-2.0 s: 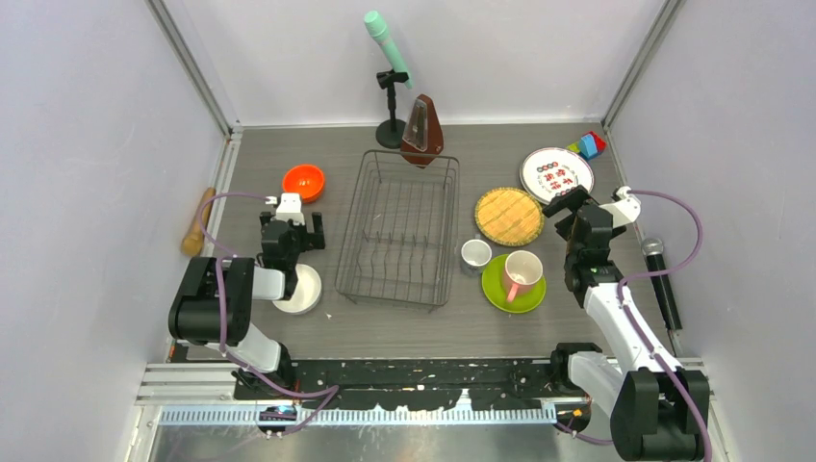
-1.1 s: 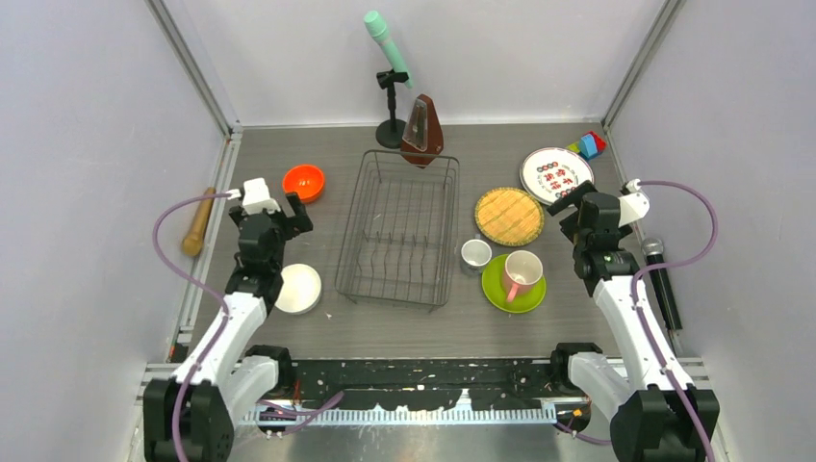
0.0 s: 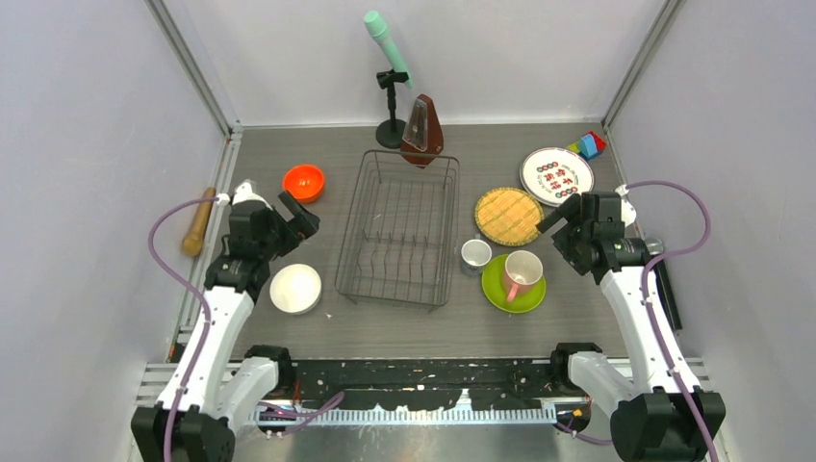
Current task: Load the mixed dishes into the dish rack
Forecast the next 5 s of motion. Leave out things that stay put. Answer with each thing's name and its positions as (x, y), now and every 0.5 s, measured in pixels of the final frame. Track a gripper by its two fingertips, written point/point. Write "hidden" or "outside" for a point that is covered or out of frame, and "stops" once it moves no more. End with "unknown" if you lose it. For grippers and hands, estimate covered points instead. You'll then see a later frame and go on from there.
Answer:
orange bowl: (303, 182) (303, 182) (303, 182) (321, 167) (340, 151) (373, 149) (392, 153) (394, 155) (400, 160) (409, 166) (405, 174)
robot's left gripper: (286, 239)/(316, 217) (272, 230)/(285, 198) (284, 213)/(292, 187) (295, 200)/(295, 198) (314, 157)/(315, 156) (377, 167)/(377, 166) (391, 172)/(391, 171) (393, 174)/(393, 173) (388, 188)/(392, 176) (357, 205)/(375, 188) (327, 227)/(353, 217)
robot's right gripper: (541, 227)/(566, 255) (547, 220)/(569, 250) (547, 217)/(569, 247) (543, 212)/(564, 241) (502, 183)/(520, 205) (429, 175)/(449, 173) (393, 167)/(418, 158) (391, 165)/(409, 160) (392, 165)/(415, 160) (401, 172)/(427, 164) (398, 188)/(417, 170)

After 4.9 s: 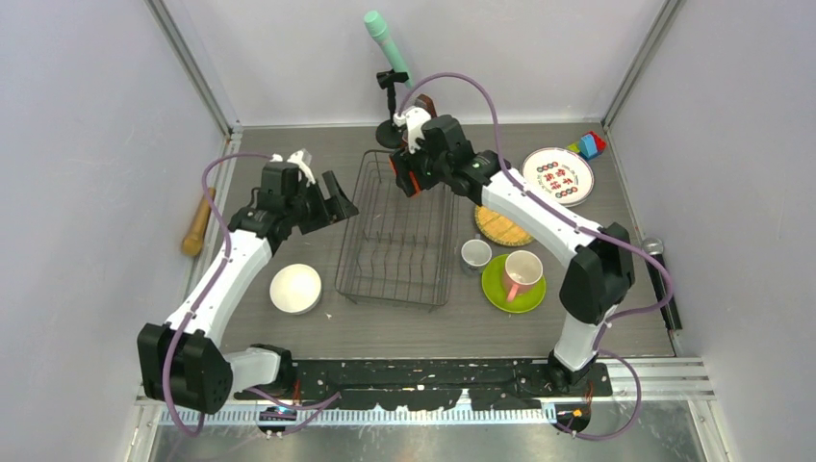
orange bowl: (408, 172) (397, 179) (392, 189) stops
white bowl: (296, 288) (296, 288) (296, 288) (296, 288) (296, 288) (296, 288) (296, 288) (296, 288) (290, 288) (280, 276) (307, 225)
robot's left gripper: (330, 220)/(357, 210) (325, 235)/(351, 226) (321, 242)/(347, 232) (298, 244)/(326, 232) (295, 250)/(324, 236) (287, 260)/(318, 243) (286, 275)/(314, 254) (291, 280)/(315, 257) (301, 270)/(311, 260) (297, 265)/(299, 264) (312, 199)/(313, 198)
robot's right gripper: (399, 182)/(421, 167) (399, 195)/(407, 170) (396, 200)/(397, 175) (392, 200)/(390, 175) (397, 206)/(392, 174) (392, 215)/(389, 181) (392, 210)/(390, 174) (388, 191)/(400, 155) (389, 169)/(411, 136) (390, 158)/(415, 136) (369, 170)/(391, 154)

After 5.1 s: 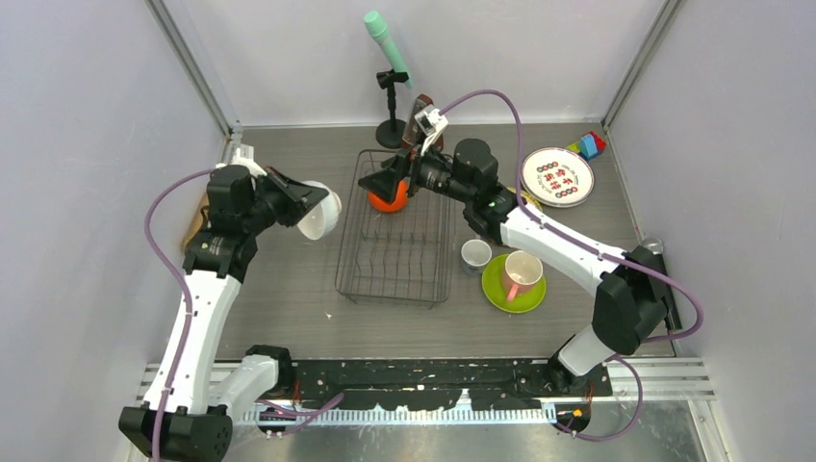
white bowl: (318, 211) (338, 192) (344, 188) (342, 189) (353, 192) (382, 197) (402, 200) (406, 206) (409, 210) (414, 213) (418, 212)
robot's left gripper: (325, 192)/(325, 191) (339, 172)/(340, 171) (343, 169)/(343, 168) (343, 169)/(343, 168) (341, 177)/(345, 161) (320, 194)/(338, 175) (317, 232)/(340, 218) (316, 235)/(340, 223) (315, 237)/(339, 226) (315, 238)/(339, 227) (325, 261)/(339, 255)
robot's right gripper: (361, 179)/(382, 163) (349, 195)/(369, 177) (341, 205)/(362, 188) (342, 202)/(361, 187) (347, 206)/(367, 190) (388, 212)/(412, 192) (408, 208)/(427, 184) (415, 216)/(427, 190) (414, 223)/(428, 191) (409, 229)/(425, 197) (400, 181)/(436, 164)

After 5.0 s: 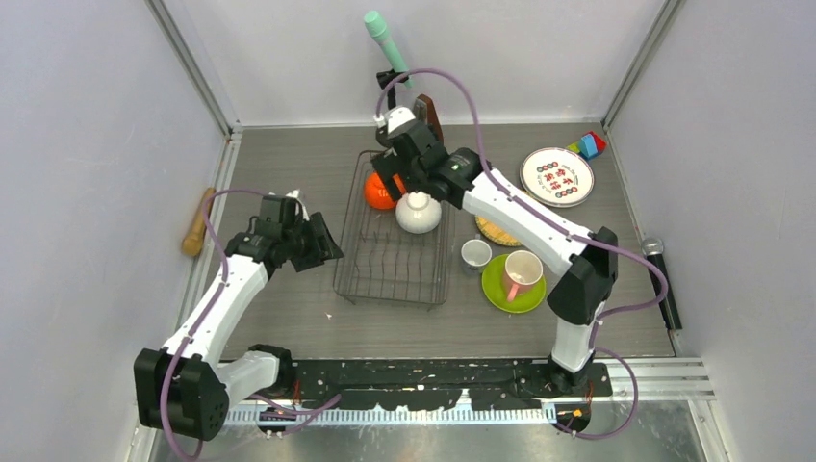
orange bowl: (384, 190) (383, 188) (371, 184) (365, 174) stops
white bowl: (418, 212) (416, 211) (402, 208) (394, 197) stops
wire dish rack: (395, 228) (391, 227) (376, 223) (368, 212) stops
pink mug: (522, 273) (522, 273) (522, 273) (522, 273) (522, 273) (514, 274) (519, 258) (488, 222) (439, 178) (419, 161) (408, 166)
robot's left gripper: (324, 261)/(341, 253) (333, 252)/(334, 252) (313, 244)/(314, 244) (301, 230)/(312, 229) (286, 213)/(324, 205) (297, 225)/(334, 215) (332, 235)/(361, 223) (362, 216)/(380, 206) (381, 181)/(385, 172) (392, 163)/(388, 153) (398, 164)/(395, 153)
robot's right gripper: (396, 183)/(431, 163) (476, 203)/(515, 205) (514, 218)/(552, 234) (527, 261)/(557, 279) (523, 274)/(542, 288) (530, 282)/(531, 282) (540, 270)/(540, 271) (508, 226)/(509, 226) (456, 181)/(456, 181) (436, 166)/(436, 167) (426, 171)/(426, 171)

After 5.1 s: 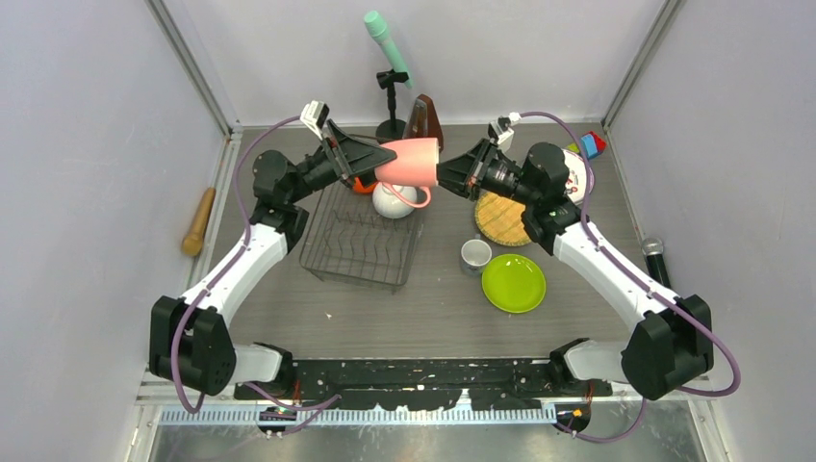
pink mug: (407, 167) (402, 172) (402, 170) (396, 169) (386, 172) (356, 190) (350, 194) (354, 194) (360, 202) stops
robot's left gripper: (399, 164)/(396, 152) (402, 172)/(401, 158) (403, 172)/(400, 159) (401, 172)/(399, 162) (371, 174)/(386, 163) (331, 189)/(360, 182) (330, 185)/(359, 179) (337, 186)/(365, 181) (342, 196)/(369, 191) stops
robot's right gripper: (425, 172)/(425, 173) (421, 176)/(421, 177) (424, 173)/(424, 174) (424, 165)/(427, 176) (455, 164)/(468, 180) (468, 184)/(489, 197) (474, 188)/(498, 201) (474, 188)/(498, 201) (477, 201)/(501, 213) (485, 219)/(513, 233) (487, 229)/(519, 244)

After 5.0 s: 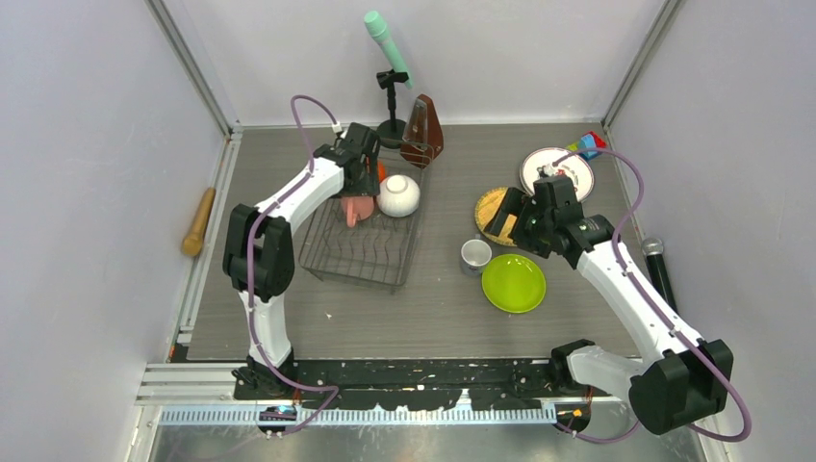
yellow woven plate: (509, 216) (509, 216) (509, 216) (509, 216) (509, 216) (506, 214) (512, 209) (510, 171) (446, 176) (420, 180) (366, 192)
robot's left gripper: (341, 195)/(369, 193) (340, 188)/(376, 185) (332, 177)/(371, 173) (331, 214)/(369, 212) (331, 223)/(367, 223) (329, 223)/(366, 224) (336, 225)/(371, 225) (363, 216)/(391, 211) (377, 196)/(399, 190) (382, 190)/(389, 188) (350, 193)/(351, 193)
robot's right gripper: (487, 229)/(519, 244) (496, 237)/(529, 254) (514, 239)/(542, 258) (527, 229)/(549, 254) (522, 228)/(535, 254) (525, 232)/(527, 239) (532, 226)/(533, 227) (535, 189)/(536, 189) (472, 186)/(472, 187) (457, 190)/(458, 190) (451, 185)/(462, 197)

